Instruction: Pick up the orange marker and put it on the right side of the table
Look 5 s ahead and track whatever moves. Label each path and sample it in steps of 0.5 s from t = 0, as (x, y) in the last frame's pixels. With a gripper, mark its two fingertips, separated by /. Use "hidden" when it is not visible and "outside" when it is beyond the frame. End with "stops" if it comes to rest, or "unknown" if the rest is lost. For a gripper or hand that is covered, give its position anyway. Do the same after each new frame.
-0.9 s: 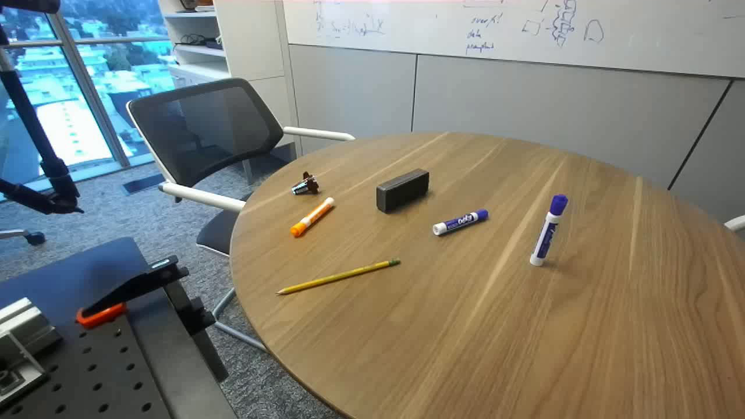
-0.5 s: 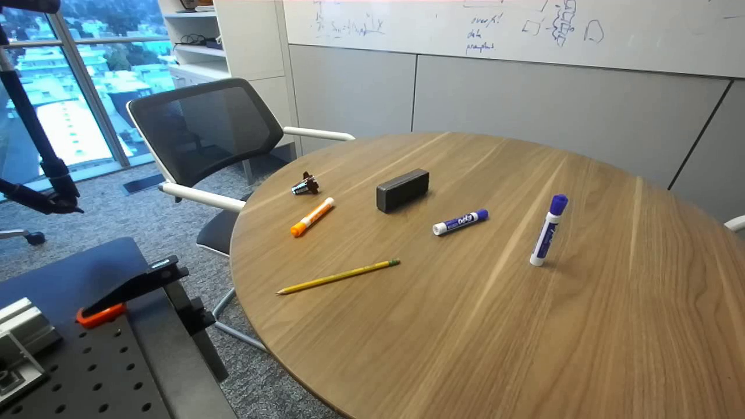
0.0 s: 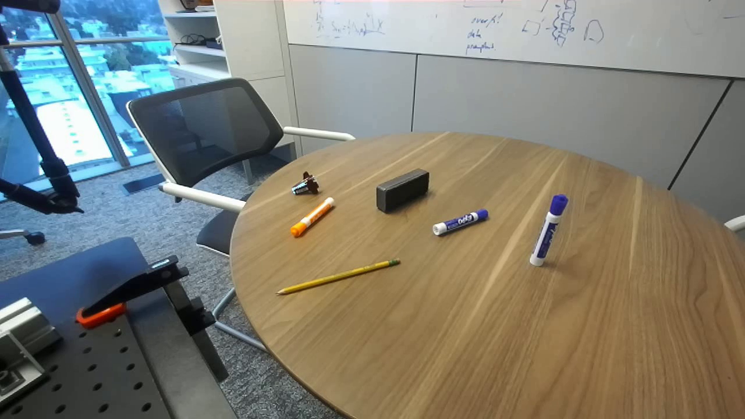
orange marker: (312, 218) (312, 218) (312, 218) (312, 218) (312, 218) (312, 218) (312, 218) (306, 212) (327, 169) (463, 182) (524, 281)
gripper: outside outside (212, 18)/(189, 35) (285, 125)/(260, 116) (303, 182)/(282, 166) (315, 209)/(295, 192) (328, 222)/(312, 208) (323, 212)/(318, 208) (345, 170)/(341, 167) (484, 184)/(478, 178) (602, 322)/(593, 310)

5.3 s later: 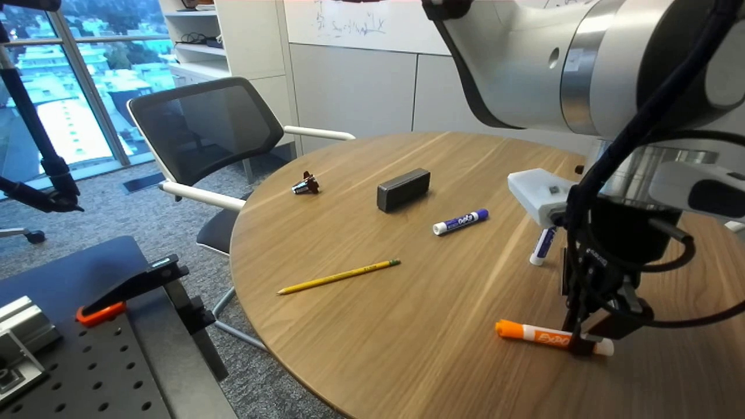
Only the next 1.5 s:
gripper: (579, 354)/(572, 343) (581, 355)/(565, 331) (598, 316)/(560, 276) (616, 243)/(543, 208)

